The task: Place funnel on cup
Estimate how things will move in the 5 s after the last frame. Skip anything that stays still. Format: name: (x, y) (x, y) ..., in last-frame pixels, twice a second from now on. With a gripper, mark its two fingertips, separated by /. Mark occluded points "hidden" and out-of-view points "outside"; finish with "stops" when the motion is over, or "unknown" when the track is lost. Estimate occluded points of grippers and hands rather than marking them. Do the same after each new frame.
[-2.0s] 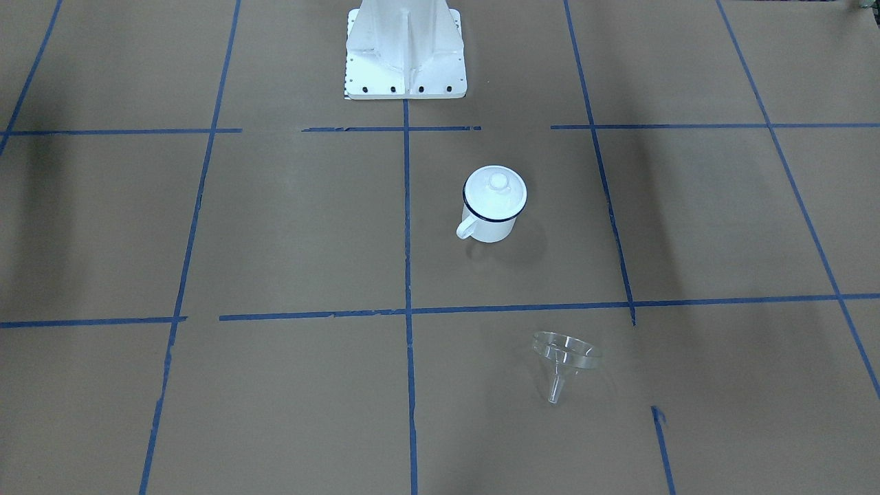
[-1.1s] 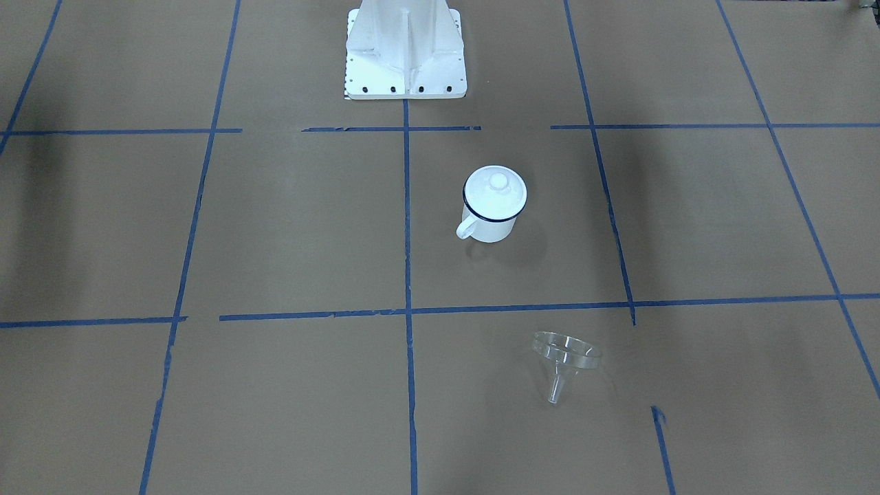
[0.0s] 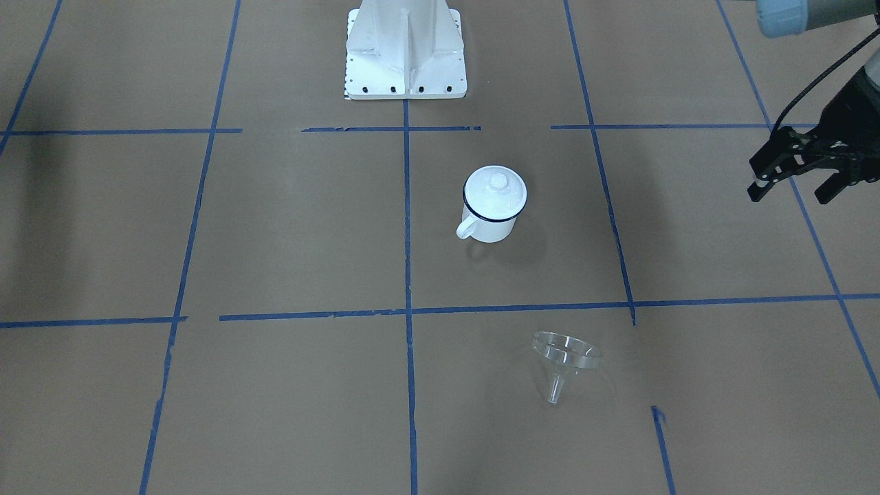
robot's left gripper: (816, 201)/(753, 198) (744, 203)/(682, 200) (632, 188)/(576, 189) (561, 174)/(509, 179) (529, 176)/(484, 180) (520, 178)/(482, 182) (515, 180)/(485, 183) (514, 181)/(485, 183) (513, 185)/(485, 188) stops

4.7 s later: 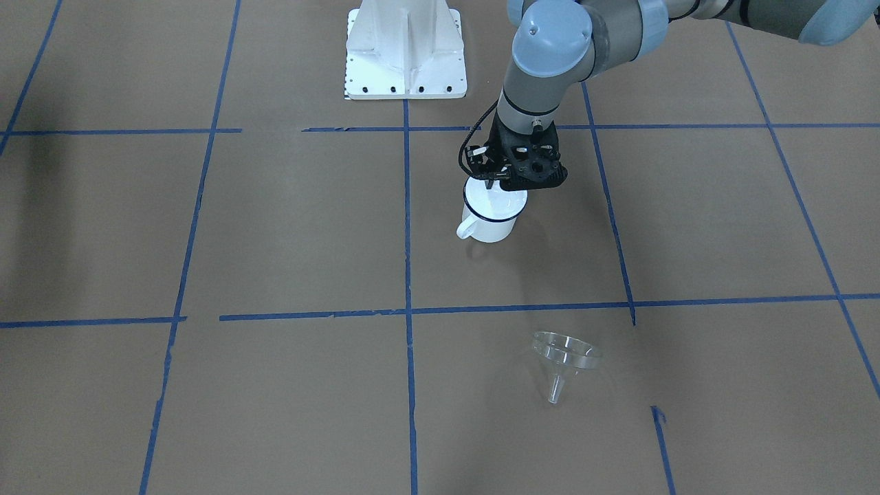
white round cup lid: (495, 191) (516, 192) (545, 196) (586, 210) (579, 230) (580, 237) (581, 244) stops
robot's left gripper: (508, 184)/(487, 186) (511, 180)/(492, 182) (566, 181)/(545, 183) (600, 200)/(580, 201) (590, 220)/(572, 221) (592, 229)/(573, 231) (595, 236)/(577, 237) (608, 232)/(569, 235) (635, 229)/(586, 239) (636, 253)/(599, 278) (619, 299)/(593, 329)

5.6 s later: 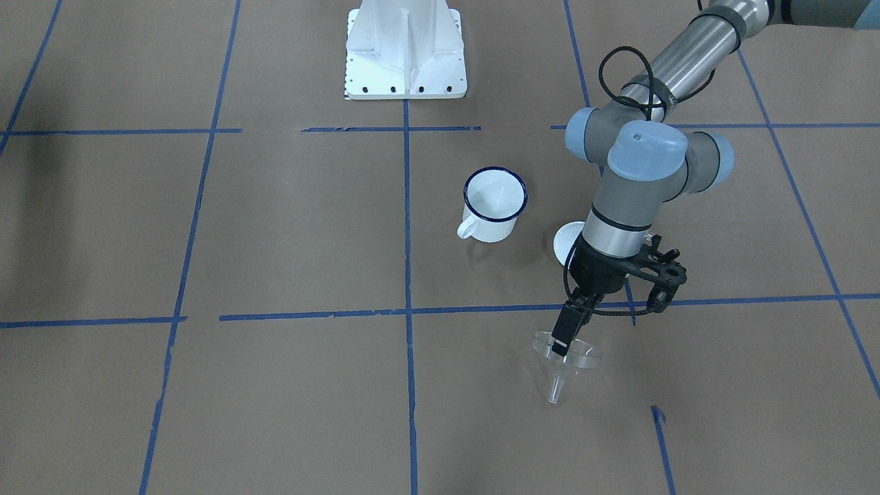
clear plastic funnel: (564, 359) (564, 359) (564, 359) (572, 353) (595, 290) (608, 222) (551, 182) (535, 178) (519, 174) (509, 181) (503, 188)
robot's left gripper: (582, 322)/(560, 353) (567, 342)/(546, 372) (559, 358)/(545, 378) (561, 364)/(559, 367) (578, 303)/(575, 307) (578, 223)/(573, 226) (518, 183)/(512, 185) (493, 175)/(487, 177) (488, 178)/(482, 179) (486, 181)/(481, 183) (493, 179)/(469, 185)

